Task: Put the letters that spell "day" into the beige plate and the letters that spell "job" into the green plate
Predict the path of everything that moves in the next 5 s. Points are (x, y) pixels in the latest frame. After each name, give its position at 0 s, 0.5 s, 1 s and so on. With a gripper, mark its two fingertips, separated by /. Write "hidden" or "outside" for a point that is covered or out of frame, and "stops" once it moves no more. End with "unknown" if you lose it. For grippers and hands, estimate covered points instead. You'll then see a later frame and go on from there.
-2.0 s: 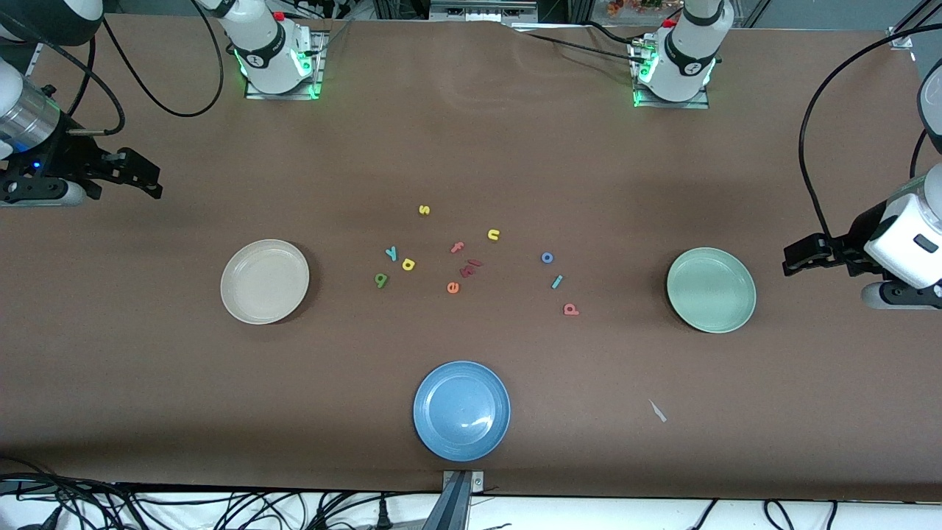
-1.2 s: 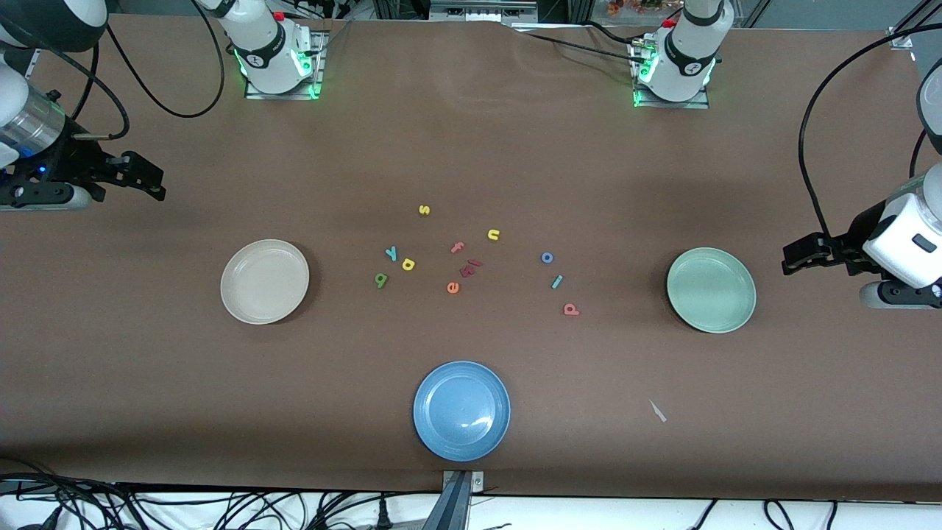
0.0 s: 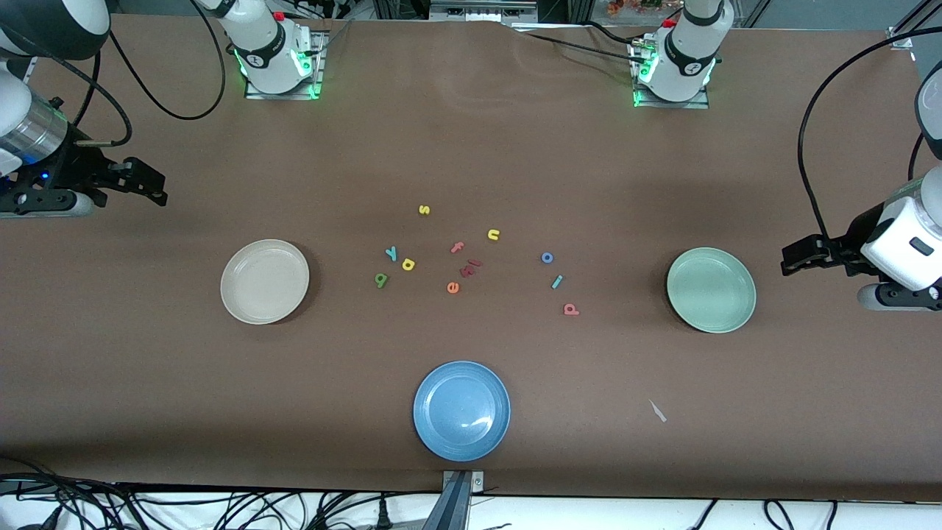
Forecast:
robot's right gripper: (109, 203)/(163, 202) (110, 203)/(164, 202) (108, 207)/(162, 206) (107, 210)/(162, 209) (107, 210)/(162, 209) (107, 210)/(162, 209) (108, 207)/(163, 206) (113, 207)/(168, 205) (140, 213)/(194, 209) (237, 254)/(282, 261) (312, 271)/(350, 286)

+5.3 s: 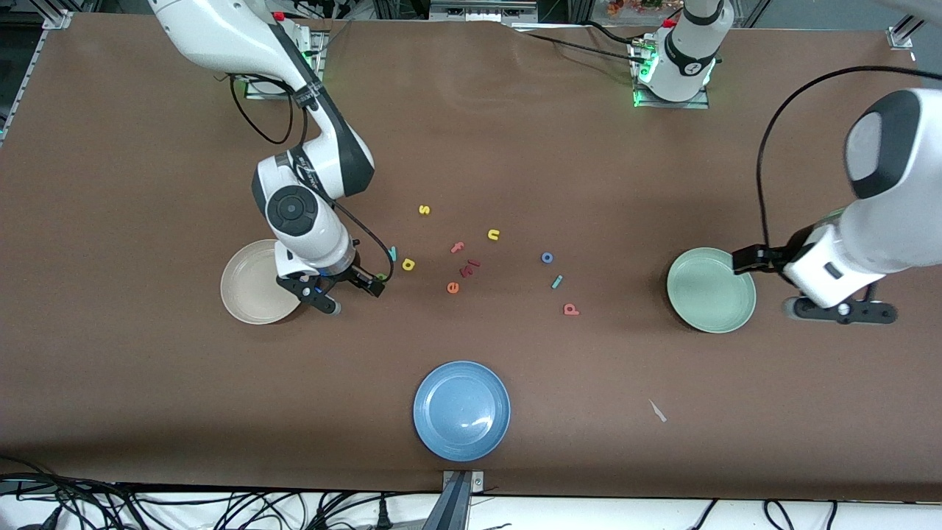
green letter d: (381, 280) hidden hidden hidden hidden hidden hidden hidden hidden (281, 269) (281, 269)
red letter b: (570, 309) (570, 309) (570, 309) (570, 309) hidden hidden hidden (648, 296) hidden (717, 280) (711, 282)
robot's left gripper: (736, 268)/(790, 272) (665, 290)/(713, 285) (603, 322)/(640, 303) (580, 334)/(608, 307) (561, 323)/(583, 301) (559, 318)/(574, 303) (562, 315)/(570, 306) (590, 311)/(599, 303) (712, 280)/(724, 273) (714, 276)/(725, 271) (706, 285)/(734, 272)
robot's right gripper: (340, 270)/(373, 291) (365, 270)/(389, 287) (370, 272)/(389, 286) (372, 273)/(388, 285) (375, 279)/(384, 285) (315, 283)/(326, 288) (276, 275)/(288, 279) (273, 267)/(290, 273) (289, 258)/(326, 273) (339, 245)/(377, 253) (369, 240)/(402, 243)

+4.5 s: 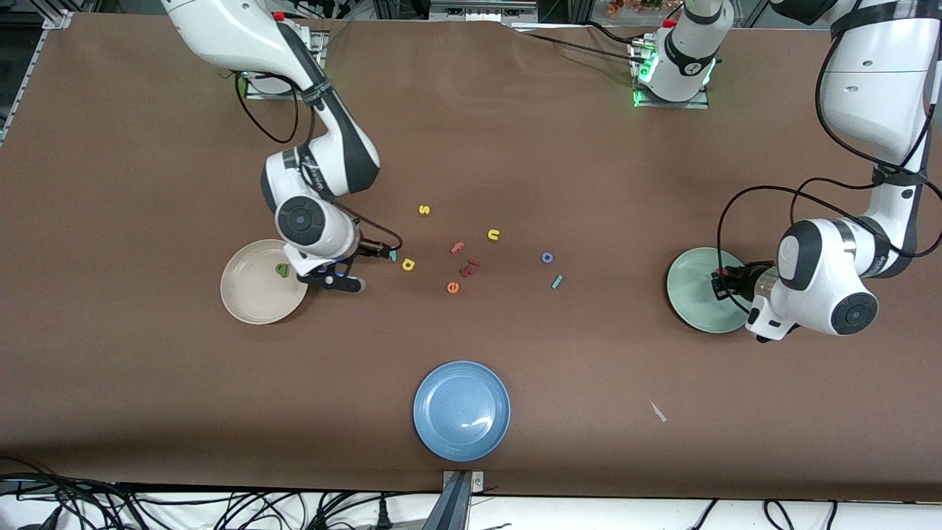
teal letter y: (391, 253) (391, 253) hidden hidden hidden hidden hidden hidden hidden hidden (262, 275)
robot's left gripper: (714, 276)/(725, 271) (704, 285)/(733, 272) (615, 288)/(652, 274) (559, 290)/(595, 283) (543, 281)/(577, 277) (546, 280)/(573, 277) (554, 281)/(564, 280) (568, 287)/(570, 286) (666, 272)/(669, 272) (713, 266)/(716, 265) (697, 269)/(715, 266)
robot's right gripper: (340, 245)/(378, 252) (370, 241)/(401, 244) (373, 246)/(397, 249) (375, 251)/(397, 253) (383, 252)/(393, 253) (374, 255)/(384, 256) (310, 267)/(321, 266) (252, 274)/(263, 273) (248, 278)/(271, 274) (278, 271)/(318, 269) (347, 253)/(383, 265)

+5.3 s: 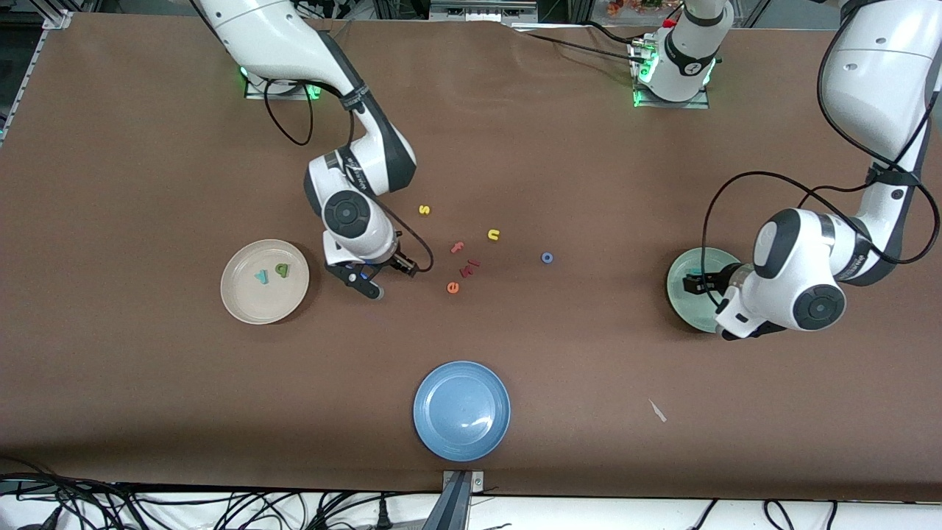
blue letter o: (546, 258) (546, 258) (546, 258) hidden hidden hidden hidden hidden hidden (696, 294) (696, 294)
robot's left gripper: (688, 278)/(724, 270) (607, 280)/(643, 262) (542, 274)/(570, 254) (535, 267)/(559, 249) (535, 260)/(549, 249) (542, 259)/(550, 254) (613, 267)/(622, 261) (688, 274)/(697, 269) (690, 287)/(699, 283) (698, 313)/(728, 298) (738, 300)/(786, 289)
robot's right gripper: (381, 251)/(407, 269) (394, 255)/(413, 270) (397, 256)/(413, 268) (402, 260)/(411, 266) (361, 266)/(371, 270) (291, 275)/(303, 277) (261, 286)/(272, 287) (258, 285)/(287, 287) (252, 280)/(294, 282) (233, 248)/(280, 248) (182, 217)/(233, 215)

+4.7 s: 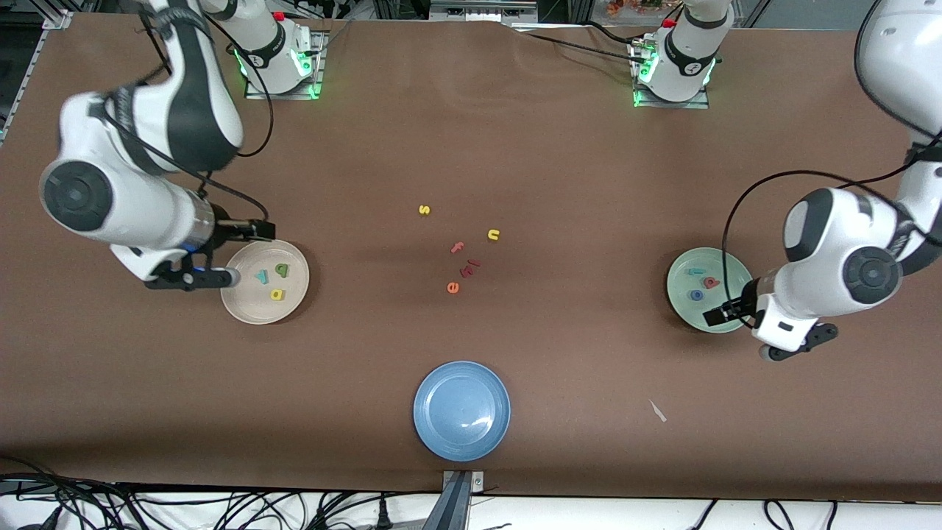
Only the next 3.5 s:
robot's left gripper: (708, 315)/(747, 300) (744, 295)/(795, 285) (745, 290)/(800, 282) (717, 283)/(773, 278) (726, 282)/(784, 281) (743, 265)/(801, 268) (759, 260)/(817, 266) (769, 256)/(826, 262)
robot's right gripper: (217, 235)/(266, 234) (165, 210)/(216, 210) (115, 183)/(170, 184) (121, 187)/(175, 186) stops

